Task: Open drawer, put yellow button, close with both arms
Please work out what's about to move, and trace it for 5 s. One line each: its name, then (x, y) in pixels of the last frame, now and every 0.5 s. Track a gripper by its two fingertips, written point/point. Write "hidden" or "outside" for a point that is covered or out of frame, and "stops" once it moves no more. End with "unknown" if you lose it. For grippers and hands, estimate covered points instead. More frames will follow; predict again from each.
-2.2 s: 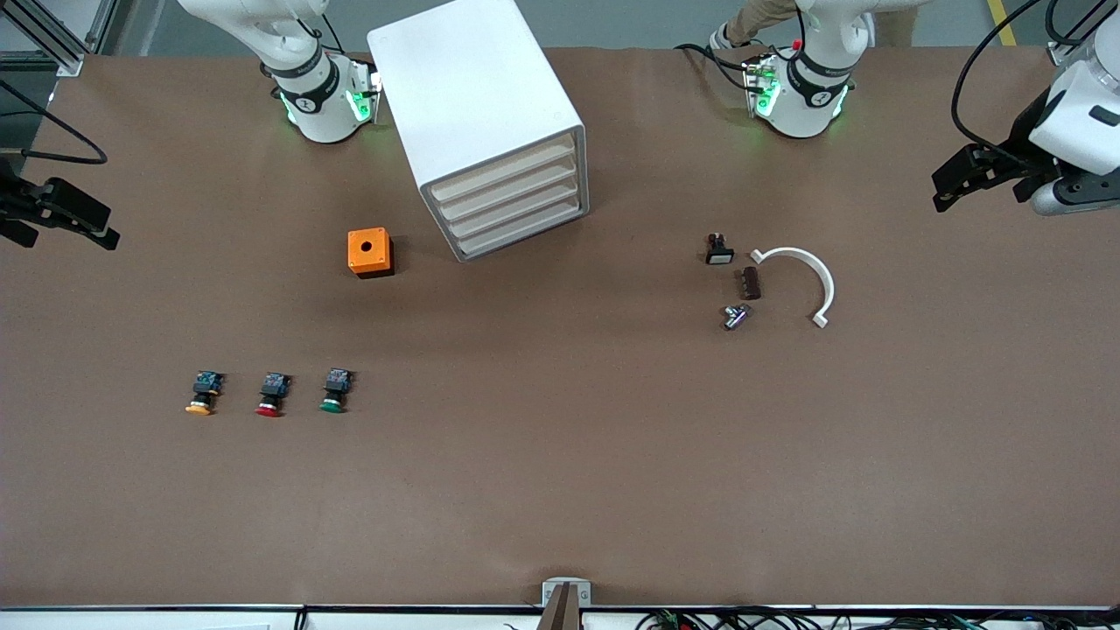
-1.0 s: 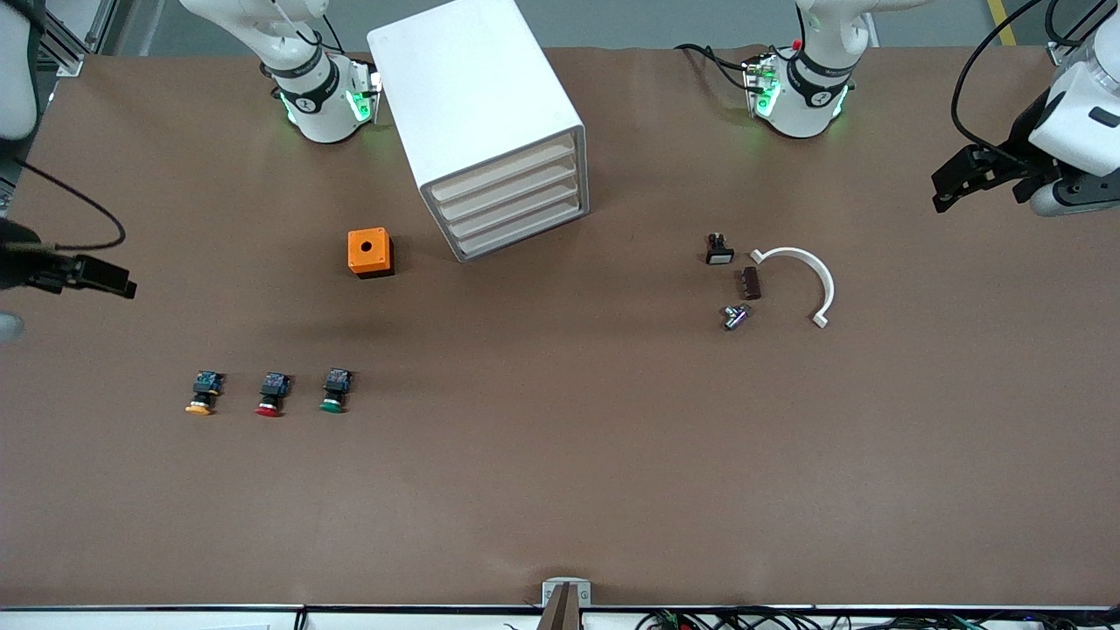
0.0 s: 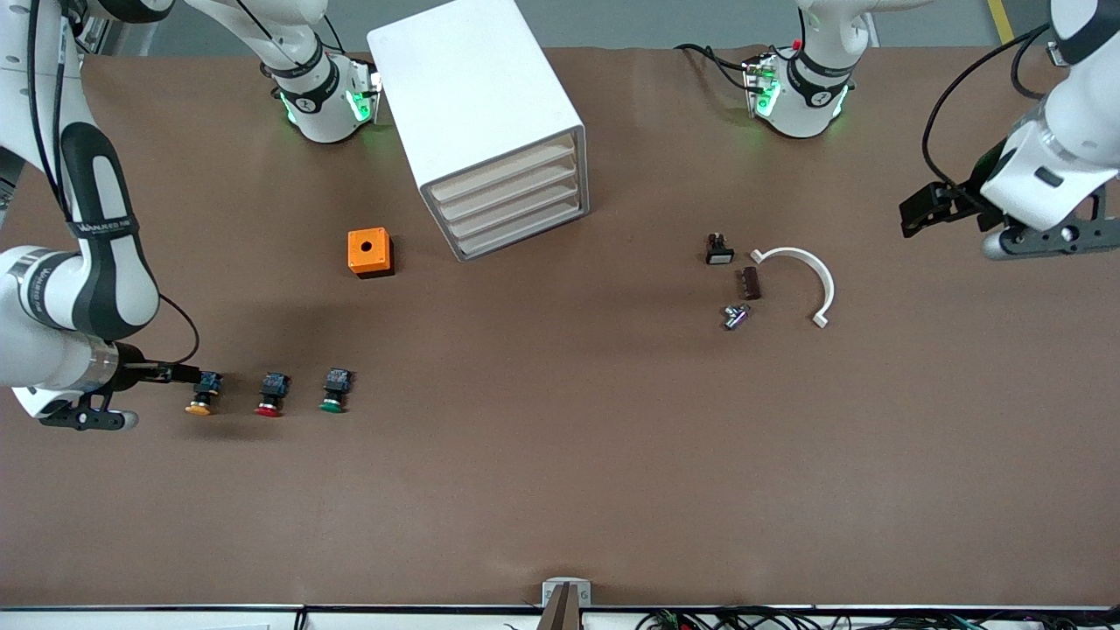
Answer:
yellow push button: (205, 394) (205, 394) (205, 394) (202, 394) (194, 387) (168, 354) (195, 300) (274, 248) (402, 207) (499, 205) (527, 222)
white cabinet drawer: (479, 108) (479, 108) (479, 108) (479, 108) (479, 108) (479, 108) (479, 108) (483, 118) (501, 162) (515, 193) (515, 193)
robot's left gripper: (905, 234)/(974, 228) (806, 290)/(866, 282) (733, 317)/(768, 275) (684, 293)/(690, 244) (602, 248)/(603, 207) (549, 197)/(543, 169) (526, 167)/(520, 145) (520, 157)/(519, 154) (550, 213)/(549, 209) (564, 249)/(558, 229) (609, 296)/(601, 254)
robot's right gripper: (146, 375)/(194, 378) (167, 386)/(213, 390) (183, 387)/(220, 391) (195, 388)/(214, 391) (187, 381)/(207, 384) (163, 344)/(185, 348) (190, 288)/(215, 294) (268, 233)/(293, 244) (411, 175)/(431, 193) (507, 191)/(519, 213) (529, 208)/(540, 228)

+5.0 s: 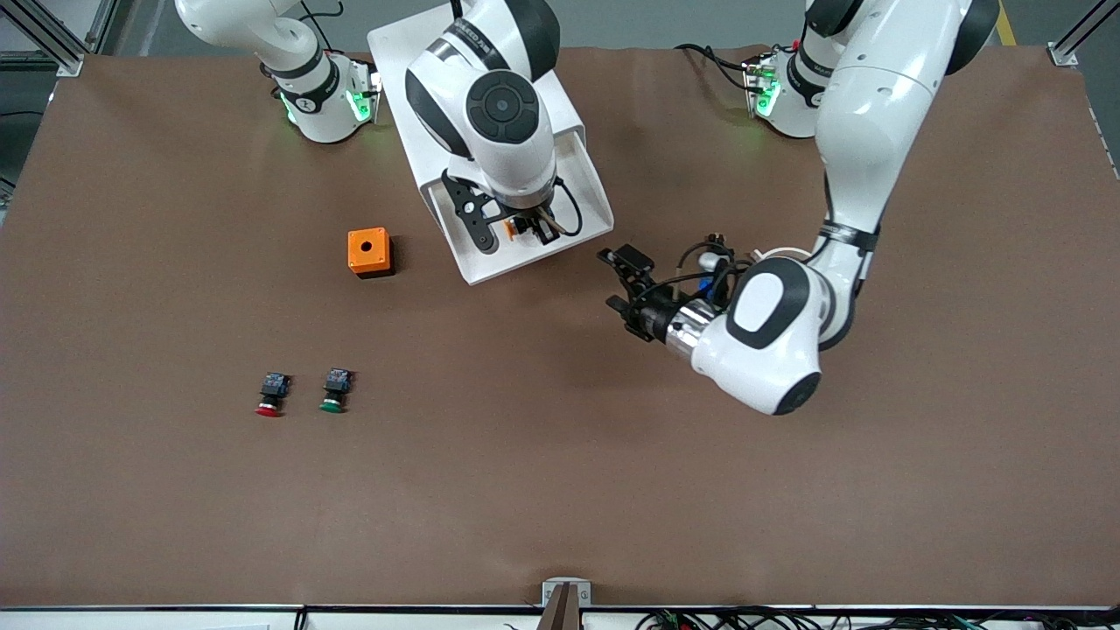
white cabinet drawer: (515, 193) (515, 193) (515, 193) (515, 193) (515, 193) (505, 171) (487, 127) (482, 115) stops
robot's left gripper: (607, 295)/(599, 253) (683, 333)/(686, 279) (705, 334)/(733, 283) (634, 322)/(676, 286) (567, 294)/(613, 270) (530, 250)/(577, 232) (503, 201)/(550, 186) (498, 187)/(543, 169) (526, 232)/(570, 208) (633, 322)/(676, 290) (813, 355)/(862, 320)
robot's right gripper: (529, 208)/(540, 229) (534, 209)/(545, 229) (530, 199)/(551, 237) (485, 171)/(512, 223) (340, 121)/(389, 167) (176, 139)/(240, 162) (61, 172)/(127, 178) (36, 176)/(108, 179) (34, 181)/(107, 183) stops

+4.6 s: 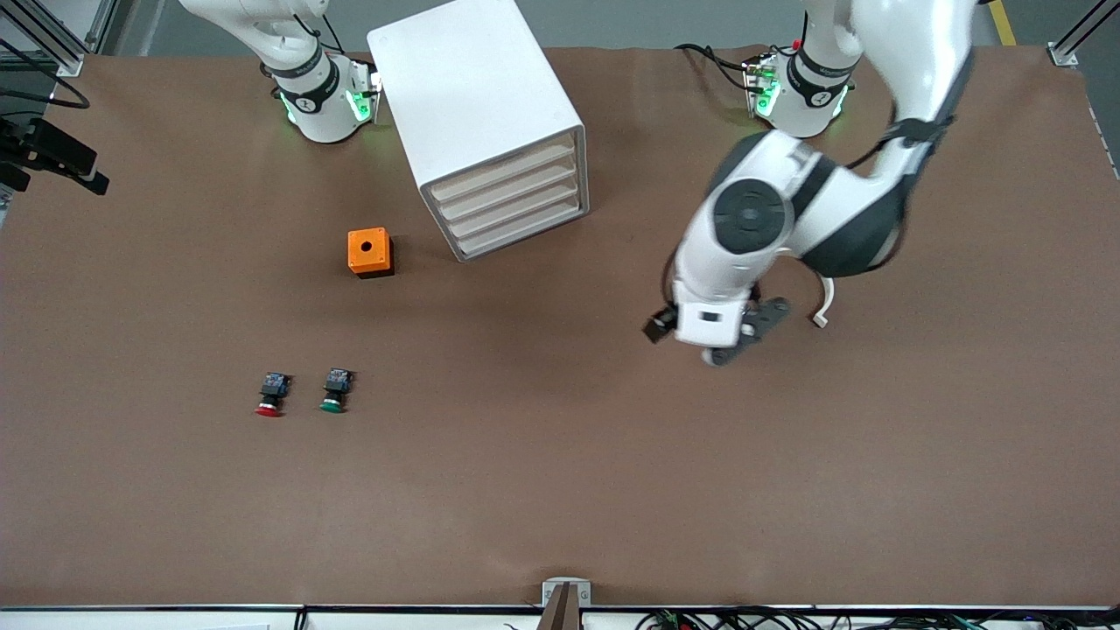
robot's left gripper: (667, 333)/(710, 299) (841, 353)/(892, 320) (910, 323)/(972, 297) (938, 305)/(1004, 287) (938, 302)/(1004, 285) (937, 297)/(1004, 280) (936, 295)/(1003, 278) (936, 295)/(1003, 278) (936, 295)/(1003, 278) (936, 294)/(1002, 277) (960, 295)/(1029, 278)

